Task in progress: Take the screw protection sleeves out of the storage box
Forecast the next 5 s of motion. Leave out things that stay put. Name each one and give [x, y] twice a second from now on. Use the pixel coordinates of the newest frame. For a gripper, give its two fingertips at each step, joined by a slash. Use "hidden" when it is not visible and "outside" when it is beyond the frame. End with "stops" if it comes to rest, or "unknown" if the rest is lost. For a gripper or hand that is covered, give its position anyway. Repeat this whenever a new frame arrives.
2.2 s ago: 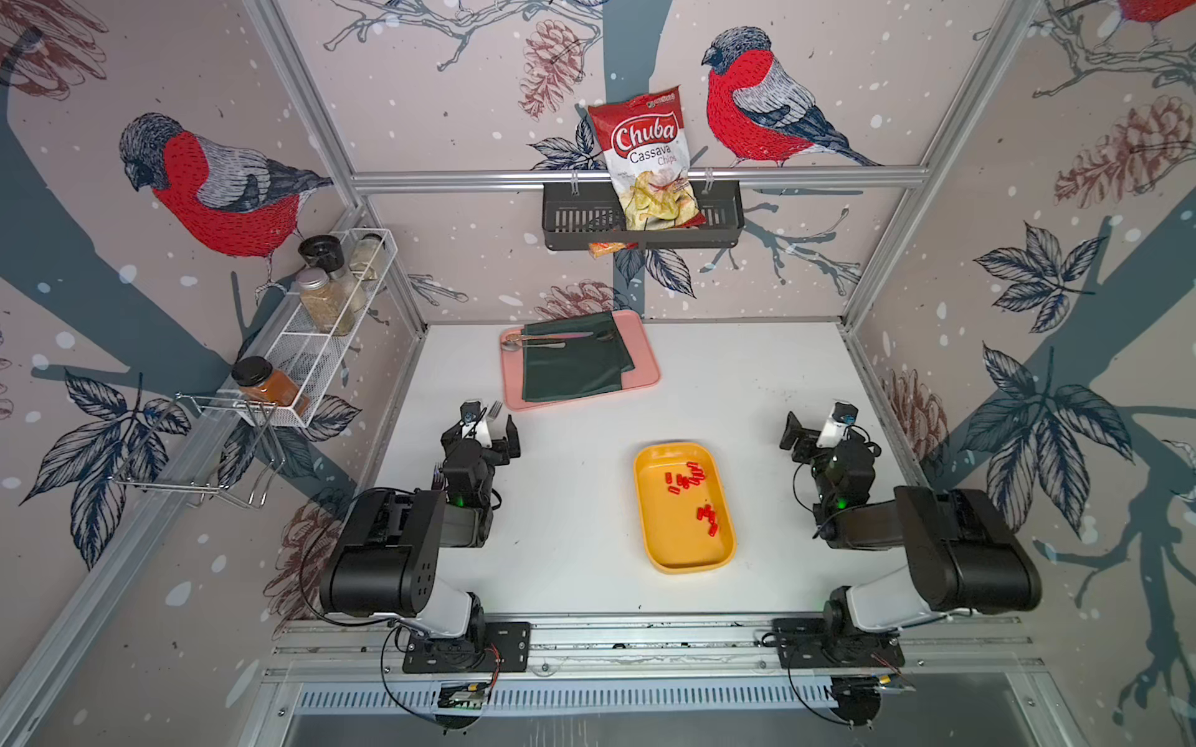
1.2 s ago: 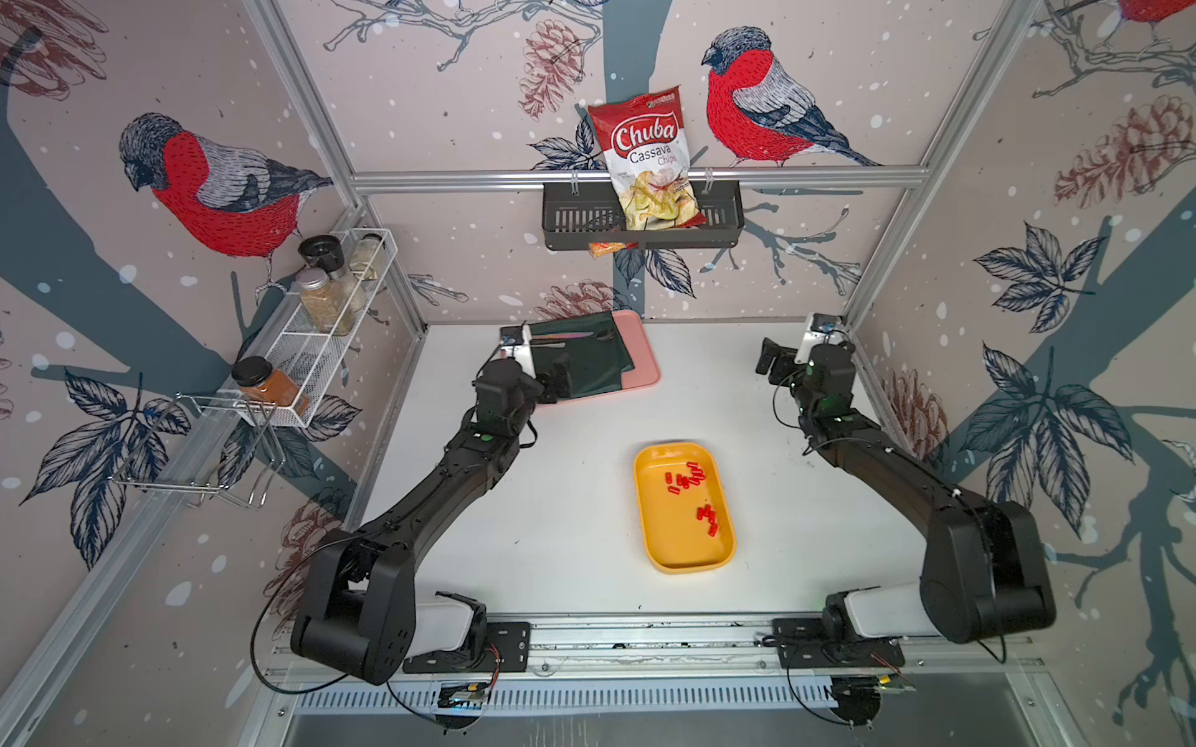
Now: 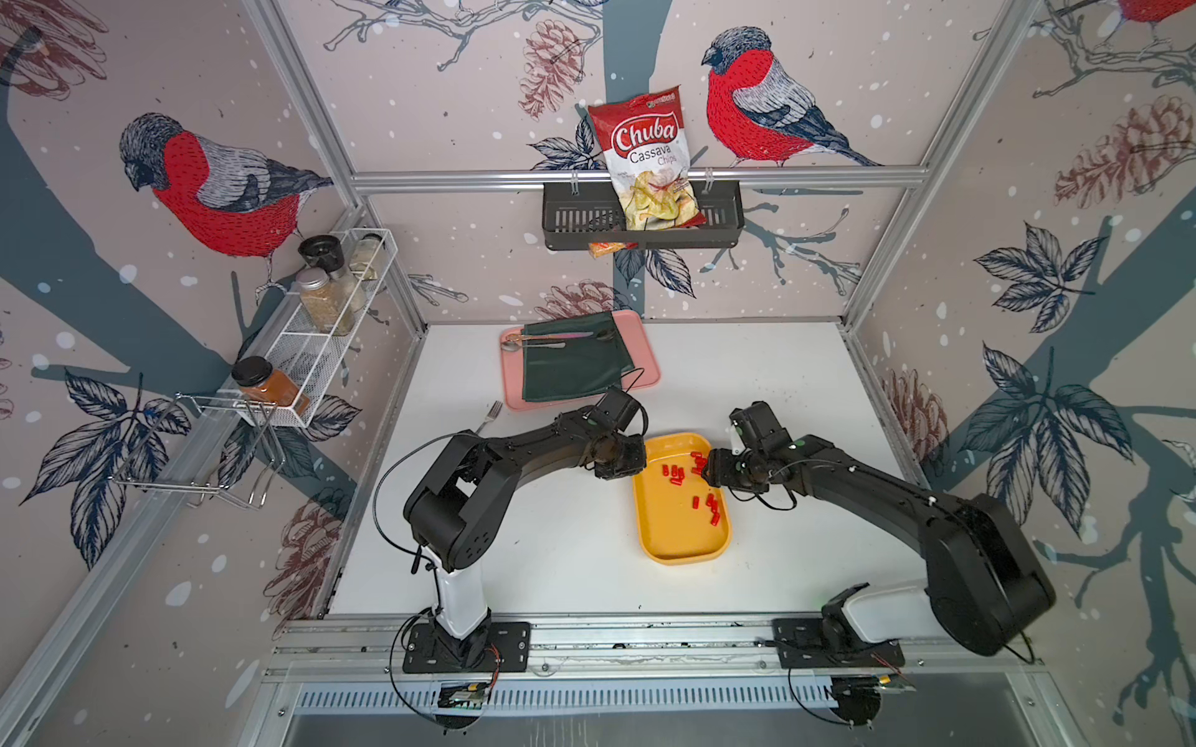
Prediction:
yellow storage box: [680, 497] [658, 470] [646, 462] stops
red screw sleeve: [697, 469] [673, 446] [663, 443] [662, 443] [662, 443] hidden hidden hidden hidden hidden hidden
red screw sleeve: [701, 463] [677, 441] [667, 438] [667, 437] [667, 437] hidden hidden hidden hidden hidden [673, 443]
red screw sleeve: [699, 459] [676, 437] [666, 433] [663, 433] [663, 433] hidden hidden hidden hidden hidden hidden
red screw sleeve: [676, 474] [640, 471] [618, 469] stops
red screw sleeve: [673, 471] [636, 464] [614, 461] stops
red screw sleeve: [708, 500] [684, 475] [670, 471] stops
robot's left gripper: [637, 468]/[641, 467] [612, 437]/[614, 437] [601, 430]/[615, 429] [584, 423]/[610, 417] [578, 444]/[601, 434] [576, 461]/[599, 453] [578, 462]/[601, 454] [579, 460]/[602, 452] stops
robot's right gripper: [702, 474]/[729, 478] [679, 452]/[702, 456] [672, 446]/[698, 452] [654, 419]/[680, 415] [634, 432]/[658, 432] [644, 440]/[667, 434] [651, 445]/[671, 436] [651, 445]/[668, 438] [658, 448]/[671, 441] [664, 446]/[667, 444] [668, 422]/[670, 422]

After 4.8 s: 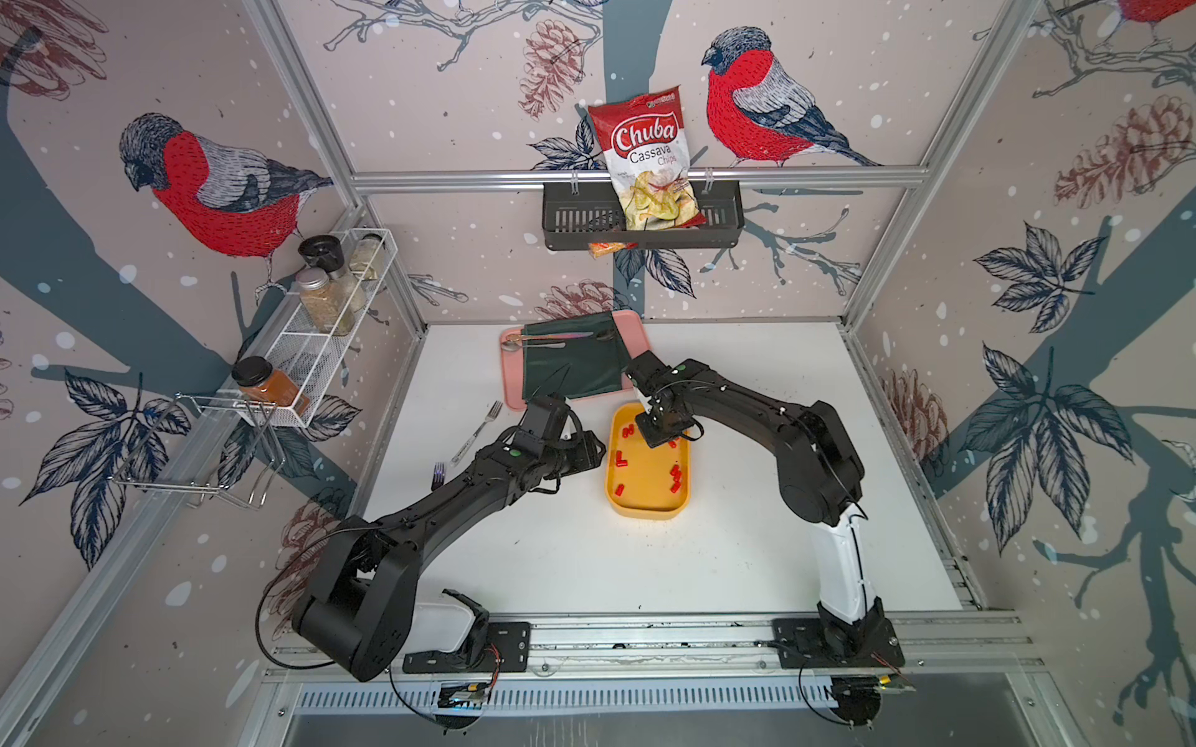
robot's right gripper: [657, 438]/[659, 437] [730, 438]/[732, 438] [726, 446]/[742, 448] [662, 431]/[680, 427] [663, 443]/[677, 436] [667, 449]/[676, 445] [672, 449]/[675, 447] [666, 441]/[672, 438] [664, 439]/[675, 435] [669, 440]/[671, 439] [698, 423]/[700, 422]

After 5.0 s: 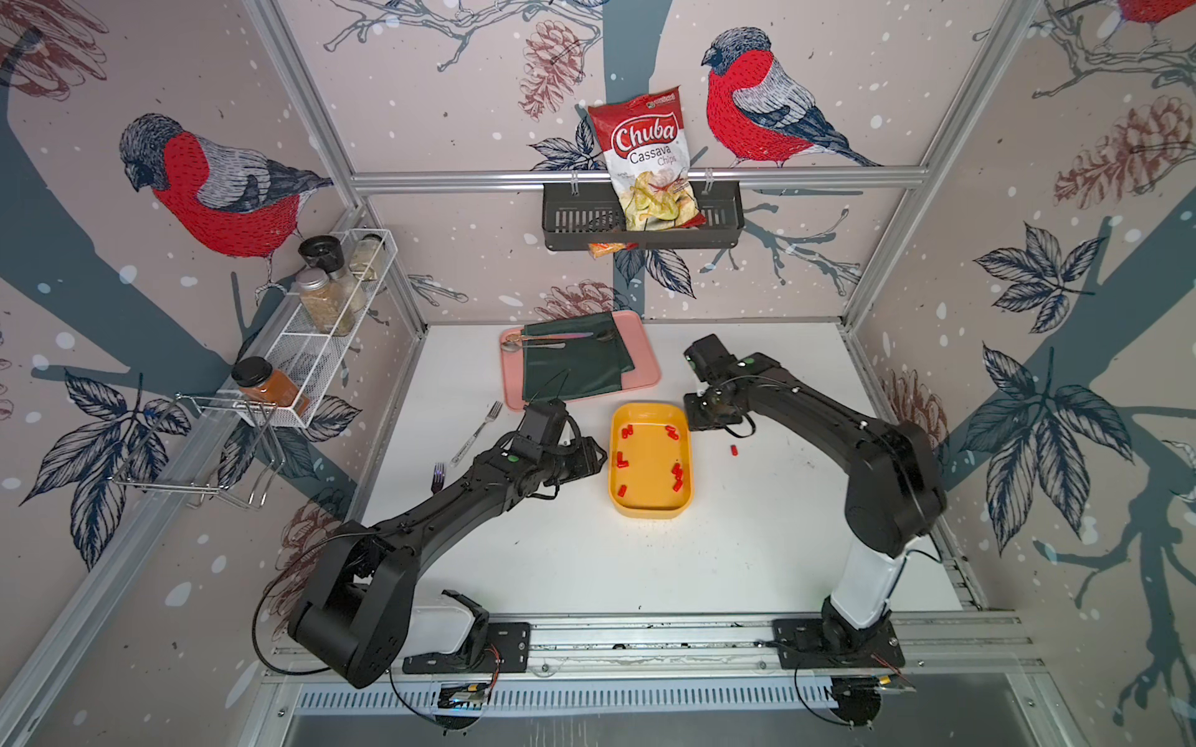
robot's left gripper: [583, 463]/[606, 456] [579, 454]/[602, 445] [582, 456]/[604, 447] [581, 459]/[603, 450] [581, 459]/[603, 451] [584, 462]/[607, 453] [604, 469]/[625, 463] [605, 473]/[623, 468] [602, 474]/[620, 469] [603, 477]/[614, 473] [596, 484]/[607, 480]
robot's right gripper: [698, 423]/[700, 422] [742, 441]/[744, 441] [750, 447]/[752, 447] [743, 442]/[756, 443] [692, 420]/[708, 418] [666, 439]/[678, 432] [669, 441]/[681, 434] [673, 441]/[684, 434] [679, 439]/[686, 435] [681, 437]/[683, 436] [652, 432]/[654, 432]

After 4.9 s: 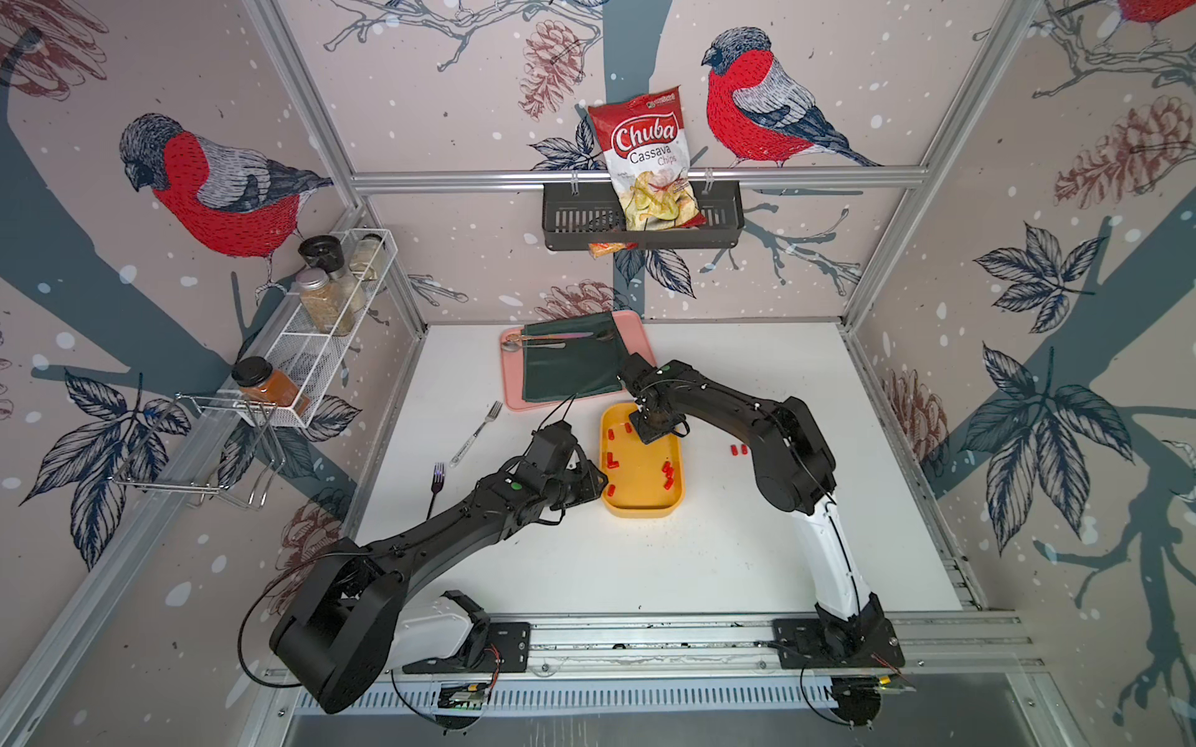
robot's left gripper: [596, 483]/[607, 480] [594, 485]/[606, 481] [594, 486]/[607, 482] [594, 485]/[607, 481] [595, 485]/[608, 481] [596, 485]/[608, 480] [596, 485]/[609, 481] [596, 485]/[609, 481] [596, 481]/[610, 476] [603, 438]/[620, 436] [630, 447]/[643, 453]
robot's right gripper: [655, 431]/[656, 431] [653, 426]/[654, 425] [711, 434]/[713, 434] [712, 451]/[714, 452] [718, 446]/[719, 446] [718, 447]/[720, 448] [719, 449]/[724, 450] [698, 417]/[717, 420] [647, 432]/[665, 427] [666, 410]/[686, 410] [677, 409]/[695, 412]

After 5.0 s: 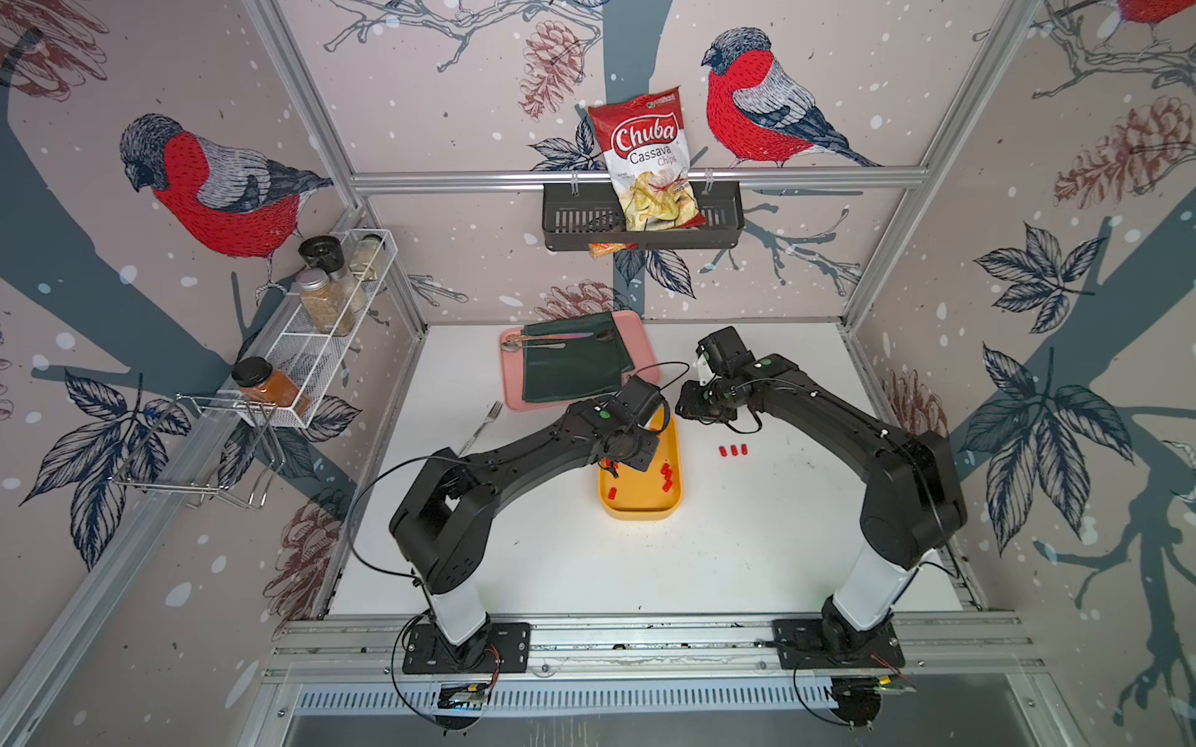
red screw sleeve: [613, 465] hidden hidden hidden hidden hidden hidden hidden [549, 461] hidden hidden
robot's left gripper: [631, 445]/[644, 451] [621, 460]/[629, 466] [616, 460]/[627, 468] [608, 464]/[618, 471] [608, 464]/[610, 465] [617, 439]/[618, 440] [542, 456]/[543, 456] [544, 458]/[551, 458] [586, 427]/[598, 427] [615, 449]/[626, 451] [606, 452]/[616, 455]
robot's right gripper: [676, 410]/[695, 412] [693, 407]/[712, 411] [695, 413]/[715, 416] [706, 411]/[726, 416] [708, 414]/[727, 419] [708, 415]/[727, 419] [706, 416]/[725, 421] [703, 418]/[723, 422] [702, 418]/[722, 422] [706, 420]/[725, 424] [713, 423]/[732, 428]

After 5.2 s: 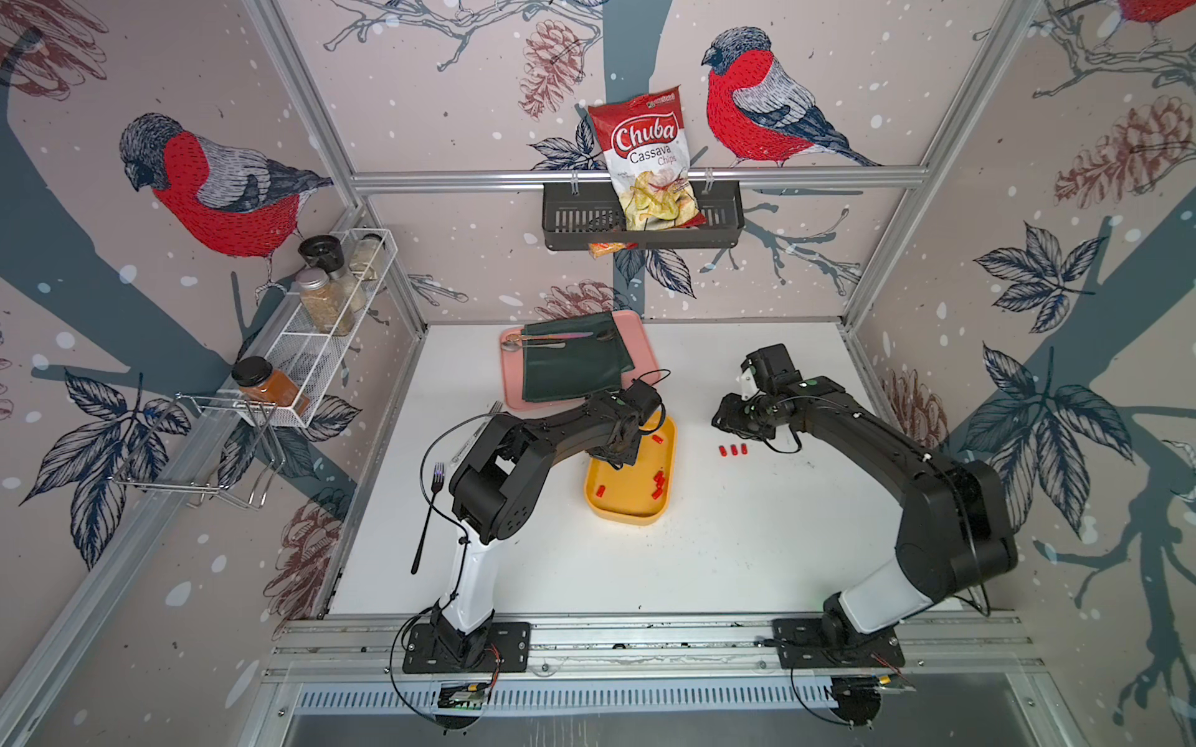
robot's left gripper: [607, 452]/[614, 454] [622, 436]/[622, 437] [551, 485]/[552, 485] [551, 496]/[551, 496] [550, 495]/[552, 495] [548, 468]/[561, 466] [625, 462]/[640, 463] [649, 471]/[662, 472] [654, 472]/[663, 474] [664, 473]/[665, 473] [636, 430]/[636, 430]
robot's right gripper: [713, 422]/[732, 428] [711, 422]/[730, 427] [699, 420]/[717, 424] [688, 418]/[707, 421] [690, 422]/[710, 426] [692, 421]/[712, 424] [704, 422]/[723, 427] [709, 425]/[728, 430] stops

